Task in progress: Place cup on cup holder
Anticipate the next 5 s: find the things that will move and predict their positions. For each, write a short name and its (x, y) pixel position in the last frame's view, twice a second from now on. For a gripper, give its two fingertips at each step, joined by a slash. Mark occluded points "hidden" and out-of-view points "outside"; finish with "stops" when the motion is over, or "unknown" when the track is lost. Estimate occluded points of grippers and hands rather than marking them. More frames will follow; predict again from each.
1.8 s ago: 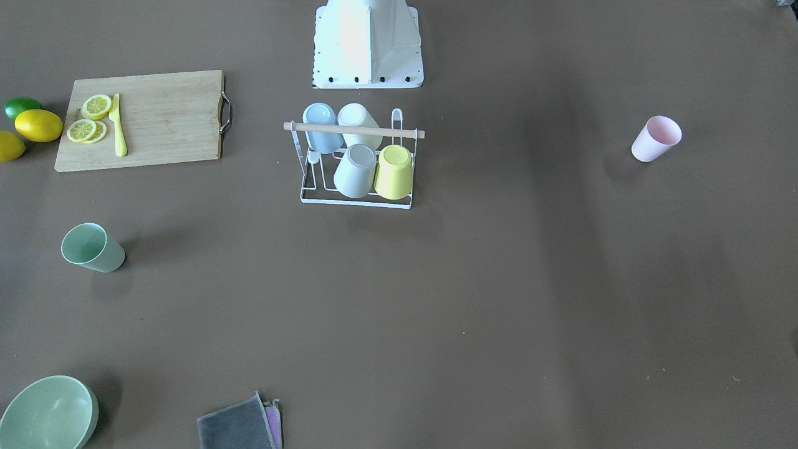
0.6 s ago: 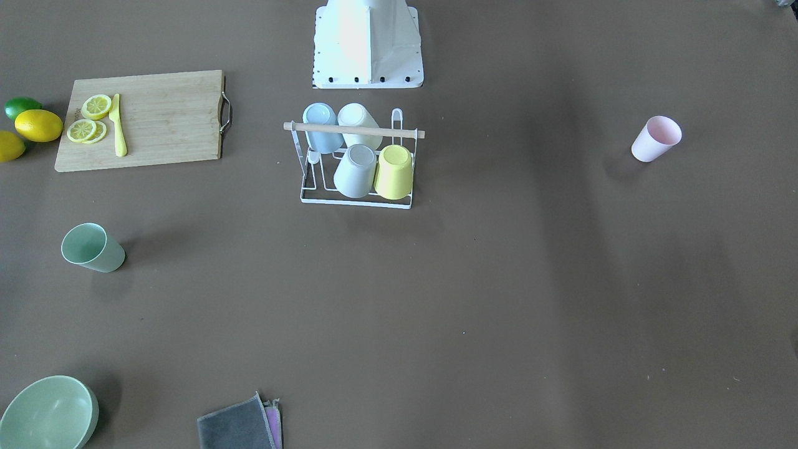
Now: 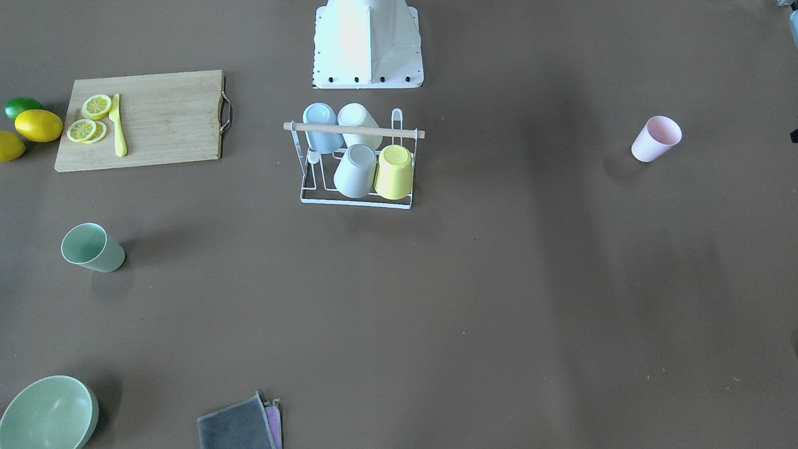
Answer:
robot's left gripper: outside/(794, 138) outside/(770, 142) outside/(767, 143) outside/(765, 147) (768, 178)/(718, 160) (719, 169)/(676, 145) (665, 151)/(633, 125) (654, 144)/(627, 116) (655, 143)/(630, 115) (661, 153)/(640, 123) (658, 156)/(638, 125)

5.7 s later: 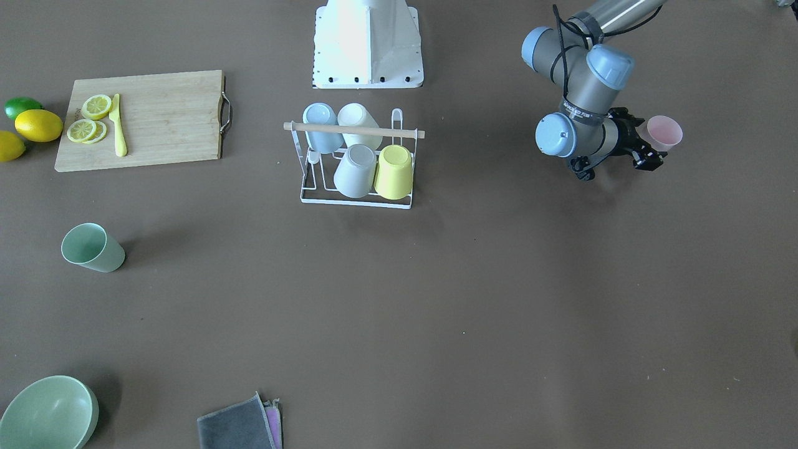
pink cup: (656, 138) (659, 138) (662, 137) (664, 136) (665, 136) (666, 136) (669, 136) (673, 137) (687, 142) (700, 150) (700, 159)
robot's left gripper: (664, 153)/(643, 123) (671, 153)/(650, 123) (678, 153)/(658, 123) (680, 152)/(660, 122) (680, 153)/(660, 124) (681, 154)/(661, 125) (684, 147)/(668, 125) (684, 147)/(668, 125) (704, 154)/(685, 132) (724, 166)/(701, 142) (715, 185)/(689, 162)
robot's right gripper: outside (10, 197)/outside (51, 200)/outside (77, 204)/(15, 235) (108, 227)/(53, 261) (114, 213)/(65, 249) (108, 213)/(68, 254) (112, 231)/(81, 276) (123, 227)/(102, 273) stops

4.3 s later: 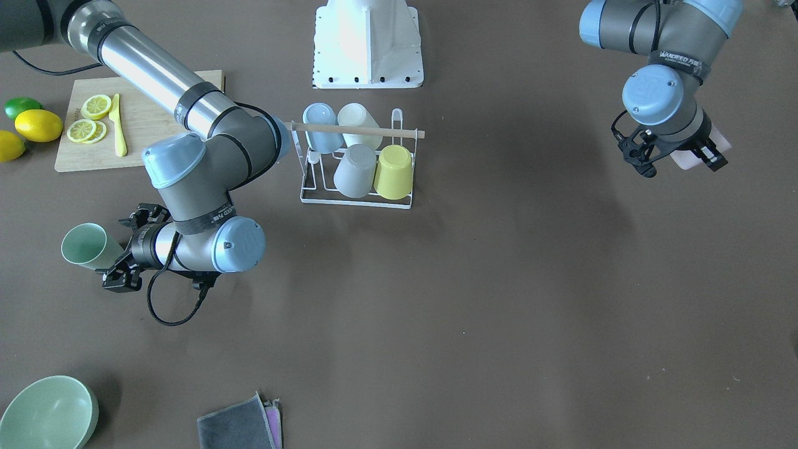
pink cup: (700, 146) (700, 155) (700, 164) (700, 161) (686, 171) (663, 188) (641, 206) (628, 208) (588, 177) (521, 125) (453, 72)
mint green cup: (92, 248) (92, 248) (92, 248) (92, 248) (92, 248) (92, 248) (92, 248) (93, 247) (88, 244) (79, 240) (70, 235)
robot's left gripper: (716, 159)/(695, 135) (721, 178)/(696, 154) (715, 188)/(686, 165) (731, 176)/(697, 155) (701, 192)/(665, 172) (682, 216)/(644, 198) (655, 239)/(618, 218) (644, 239)/(608, 218) (629, 230)/(591, 209) (543, 177)/(514, 154) (437, 95)/(424, 68)
robot's right gripper: (123, 226)/(103, 271) (121, 226)/(101, 272) (117, 228)/(99, 274) (110, 228)/(92, 273) (103, 224)/(85, 269) (98, 223)/(80, 267) (98, 222)/(80, 267) (99, 222)/(81, 267) (102, 221)/(85, 265) (100, 225)/(87, 259) (80, 226)/(66, 262)

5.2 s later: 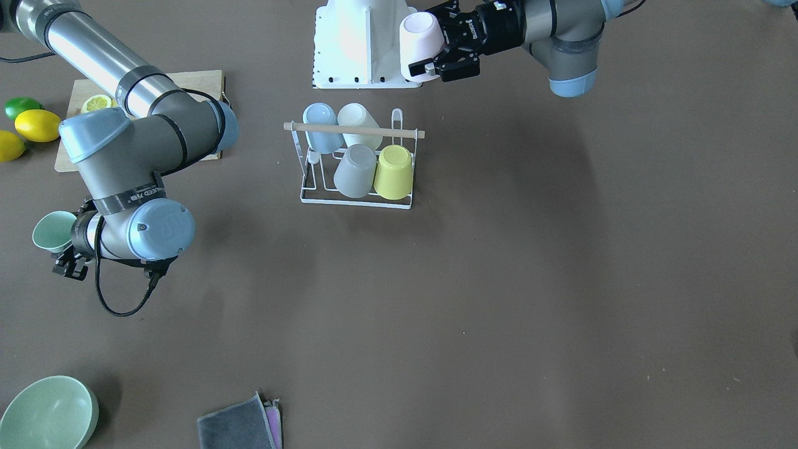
pink cup: (420, 46) (413, 57) (407, 67) (400, 74) (395, 82) (393, 86) (394, 88) (394, 89) stops
mint green cup: (65, 233) (92, 235) (131, 231) (182, 217) (200, 201) (224, 189) (254, 180) (284, 171) (297, 162) (307, 152) (312, 145)
robot's left gripper: (410, 71)/(402, 43) (394, 70)/(389, 42) (393, 86)/(390, 66) (385, 89)/(384, 73) (378, 99)/(377, 83) (381, 102)/(380, 86) (382, 106)/(381, 89) stops
robot's right gripper: (76, 220)/(61, 256) (94, 211)/(74, 248) (140, 215)/(122, 252) (200, 196)/(182, 236) (219, 179)/(200, 220) (226, 186)/(206, 227) (258, 198)/(240, 236) (301, 164)/(287, 201) (312, 140)/(299, 176) (321, 136)/(308, 170) (329, 133)/(316, 165)

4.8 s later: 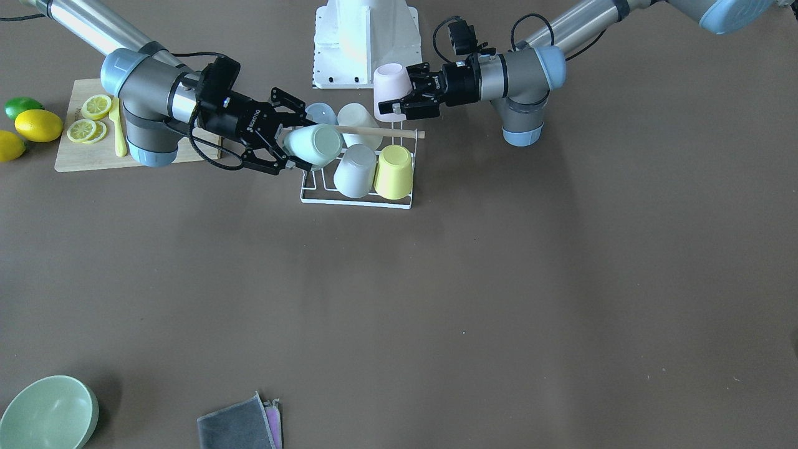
pink cup: (393, 92) (394, 101) (395, 110) (396, 119) (397, 122) stops
mint green cup: (313, 146) (310, 144) (307, 142) (304, 140) (307, 150) (309, 161) stops
robot's left gripper: (379, 108)/(377, 89) (380, 110)/(378, 92) (382, 116)/(379, 97) (387, 120)/(382, 93) (387, 120)/(382, 92) (389, 120)/(383, 92) (401, 132)/(392, 102) (441, 172)/(423, 140) (521, 217)/(491, 186) (610, 226)/(568, 200) (642, 222)/(591, 205)
robot's right gripper: (327, 133)/(314, 166) (327, 133)/(314, 165) (327, 131)/(315, 163) (318, 129)/(305, 160) (316, 120)/(300, 161) (294, 120)/(277, 162) (224, 115)/(206, 161) (149, 130)/(121, 174) (81, 165)/(39, 198) outside outside

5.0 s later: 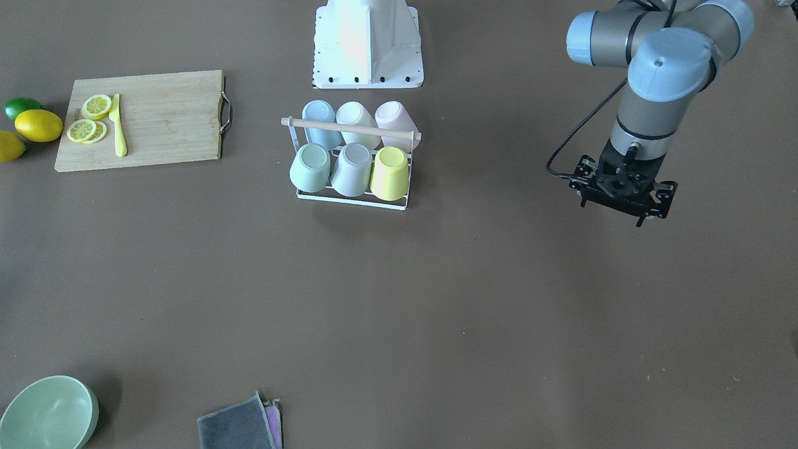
robot's left gripper: (638, 222)/(588, 204) (756, 211)/(698, 204) outside outside outside outside outside stops

